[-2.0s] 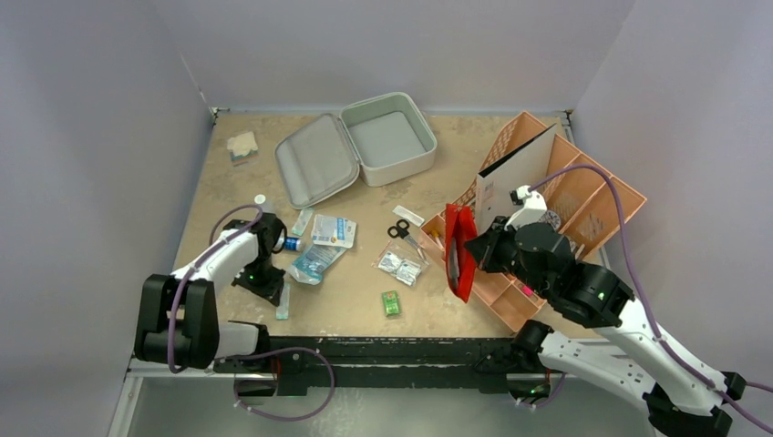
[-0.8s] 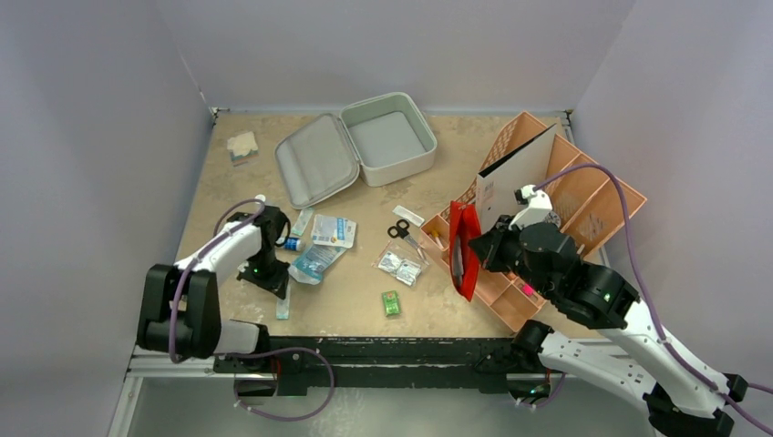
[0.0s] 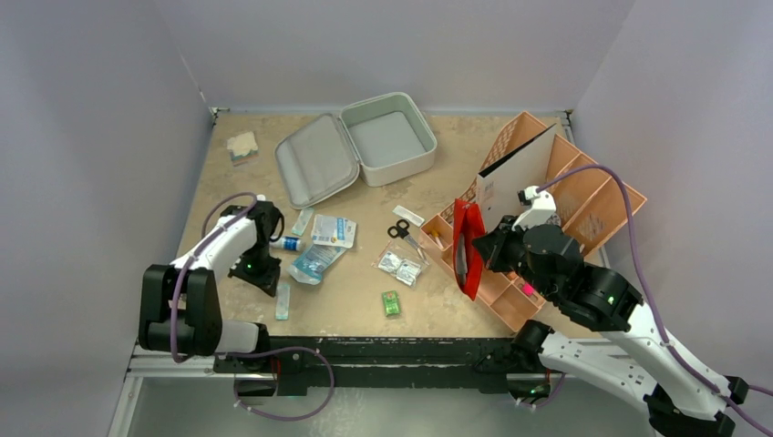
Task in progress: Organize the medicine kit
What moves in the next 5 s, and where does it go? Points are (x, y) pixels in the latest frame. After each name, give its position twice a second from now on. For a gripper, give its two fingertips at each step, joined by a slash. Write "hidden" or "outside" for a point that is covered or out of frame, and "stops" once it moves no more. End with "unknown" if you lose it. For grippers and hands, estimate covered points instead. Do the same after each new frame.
red zip pouch: (469, 249) (466, 246) (463, 241) (467, 241) (471, 242) (474, 245) (476, 244) (480, 245) stops
pale teal bandage strip: (283, 301) (287, 303) (299, 310) (305, 310) stops
robot's left gripper: (270, 296)/(271, 295) (274, 298)/(274, 297) (295, 304)/(296, 303) (307, 293)/(308, 291) (301, 286)/(309, 281) (309, 257)/(324, 256) (317, 253)/(335, 263) (293, 283)/(305, 299) (303, 295)/(313, 309) (305, 305)/(311, 316) (310, 310)/(310, 311)
robot's right gripper: (473, 239)/(473, 239) (470, 238)/(470, 238) (468, 232)/(468, 232) (472, 233)/(472, 233) (478, 234)/(478, 234) (479, 237)/(479, 237) (481, 236)/(481, 236) (485, 236)/(485, 236) stops

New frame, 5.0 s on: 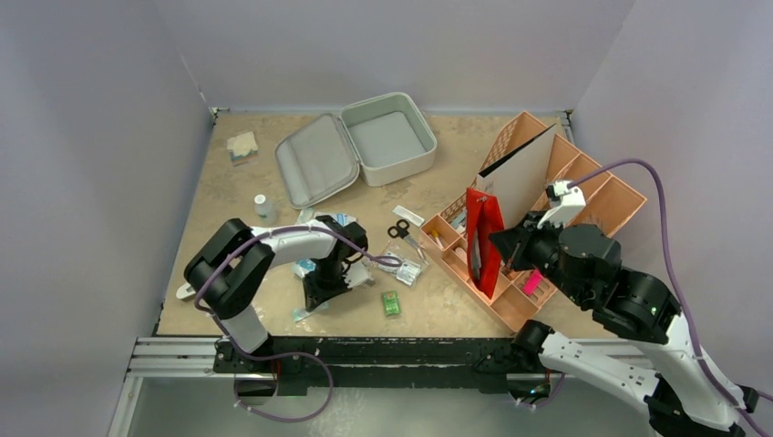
red zip pouch: (484, 241) (476, 245) (452, 247) (427, 244) (419, 244) (416, 244) (415, 245) (417, 249) (413, 255) (408, 262) (417, 262)
pale teal bandage strip: (309, 311) hidden (365, 229) (404, 233) (416, 235) (412, 244) (413, 250) hidden hidden hidden hidden
robot's left gripper: (310, 309)/(311, 310) (336, 261)/(337, 262) (367, 230)/(368, 231) (405, 237)/(407, 236) (418, 234)/(419, 234) (408, 245)/(413, 243) (404, 242)/(417, 240) (399, 221)/(412, 223) (398, 228)/(413, 233) (395, 238)/(399, 239) (398, 238)/(410, 241)
robot's right gripper: (490, 232)/(490, 232) (482, 235)/(482, 235) (457, 237)/(457, 237) (431, 234)/(431, 234) (424, 234)/(424, 234) (423, 233)/(423, 233) (424, 233)/(424, 233) (422, 241)/(422, 241) (422, 243)/(422, 243) (422, 250)/(422, 250) (419, 251)/(419, 251)

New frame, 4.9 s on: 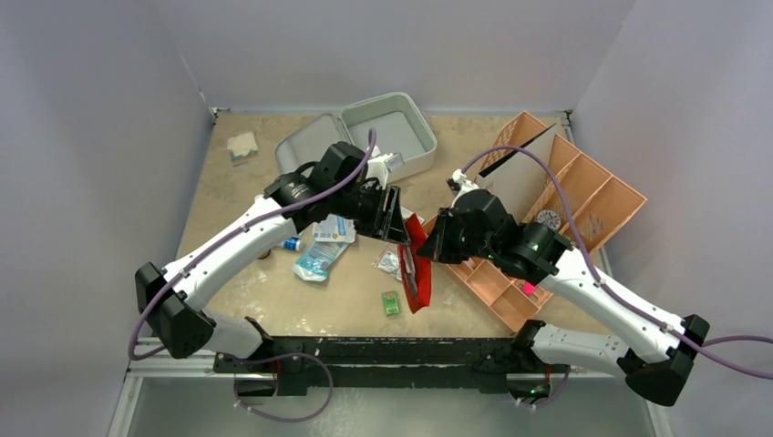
red zip pouch: (414, 262) (433, 263) (467, 262) (480, 260) (489, 257) (490, 255) (491, 253) (490, 251) (488, 251) (487, 250) (486, 245)
robot's left gripper: (399, 239)/(410, 241) (372, 211)/(391, 223) (391, 189)/(403, 205) (398, 190)/(403, 205) (399, 199)/(400, 212) (398, 200)/(398, 210) (398, 204)/(398, 214) (396, 211)/(396, 212) (389, 198)/(389, 200) (399, 202)/(400, 209) (411, 201)/(411, 211)
robot's right gripper: (419, 251)/(419, 251) (435, 254)/(435, 254) (473, 251)/(473, 251) (494, 248)/(494, 248) (495, 245)/(495, 245) (497, 243)/(497, 243) (497, 241)/(497, 241) (495, 238)/(495, 238) (494, 241)/(494, 241) (492, 238)/(492, 238) (493, 232)/(493, 232)

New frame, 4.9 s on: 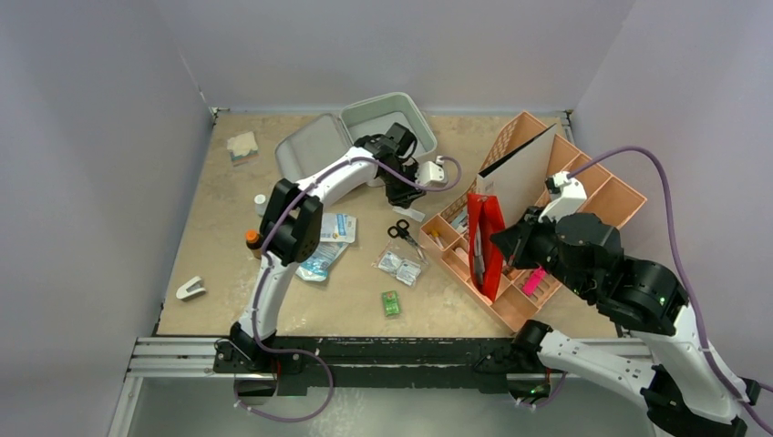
red zip pouch: (486, 245) (489, 243) (496, 244) (496, 246) (466, 247) (434, 241) (423, 231) (419, 227) (420, 229) (434, 235) (452, 241)
robot's left gripper: (409, 199)/(409, 208) (416, 211)/(416, 222) (418, 212)/(418, 214) (415, 190)/(415, 192) (422, 183)/(423, 184) (416, 201)/(417, 201) (424, 211)/(425, 211) (421, 212)/(426, 210) (413, 215)/(420, 214) (386, 198)/(395, 203) (316, 201)/(327, 206)
robot's right gripper: (491, 234)/(491, 234) (495, 231)/(495, 231) (502, 232)/(502, 232) (502, 236)/(502, 236) (477, 238)/(477, 238) (439, 231)/(439, 231) (427, 221)/(427, 221) (425, 218)/(425, 218) (426, 219)/(426, 219) (439, 226)/(439, 226) (458, 231)/(458, 231)

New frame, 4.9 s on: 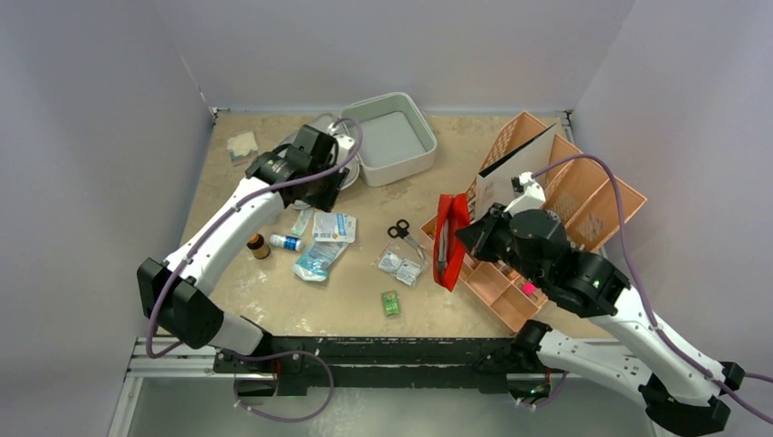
red zip pouch: (451, 240) (462, 243) (469, 240) stops
robot's left gripper: (323, 199)/(334, 205) (298, 212)/(309, 215) (297, 210)/(308, 211) (297, 210)/(308, 212) (296, 221)/(306, 223) (300, 221)/(304, 222) (305, 222)/(306, 222) (300, 217)/(310, 217) (300, 222)/(312, 223) (306, 225)/(307, 225) (304, 217)/(305, 218)
robot's right gripper: (457, 231)/(457, 231) (470, 234)/(470, 234) (475, 232)/(475, 232) stops

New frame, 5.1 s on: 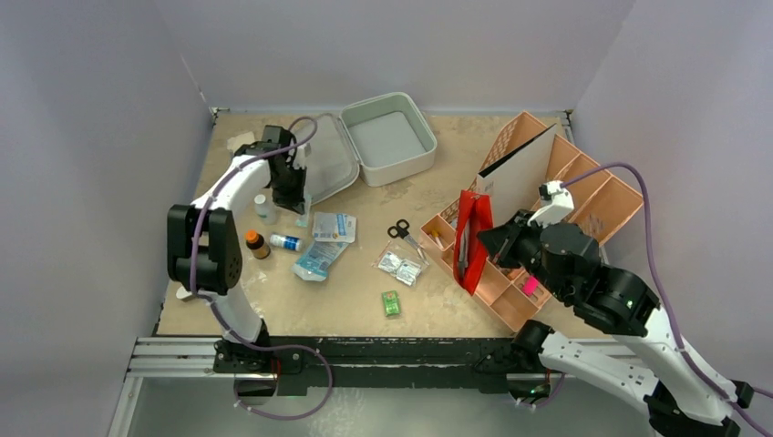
red zip pouch: (472, 240) (447, 239) (418, 235) (411, 232) (411, 232) (407, 233) (405, 238) (404, 260) (404, 291) (406, 304) (398, 295)
pale teal bandage strip: (303, 211) (327, 186) (376, 200) (406, 225) (407, 232) (403, 235) (402, 238) hidden hidden hidden hidden
robot's left gripper: (303, 211)/(304, 211) (326, 188)/(327, 187) (376, 202)/(377, 202) (406, 226)/(407, 226) (408, 233)/(409, 233) (401, 235)/(404, 235) (397, 229)/(404, 231) (386, 217)/(390, 221) (356, 263)/(357, 275) (372, 283)/(368, 297) (371, 290)/(370, 291)
robot's right gripper: (478, 232)/(478, 232) (453, 229)/(453, 229) (423, 226)/(423, 226) (416, 223)/(416, 223) (416, 222)/(416, 222) (414, 224)/(414, 224) (412, 227)/(412, 227) (405, 251)/(405, 251) (410, 283)/(410, 283) (412, 296)/(412, 296) (409, 293)/(409, 293)

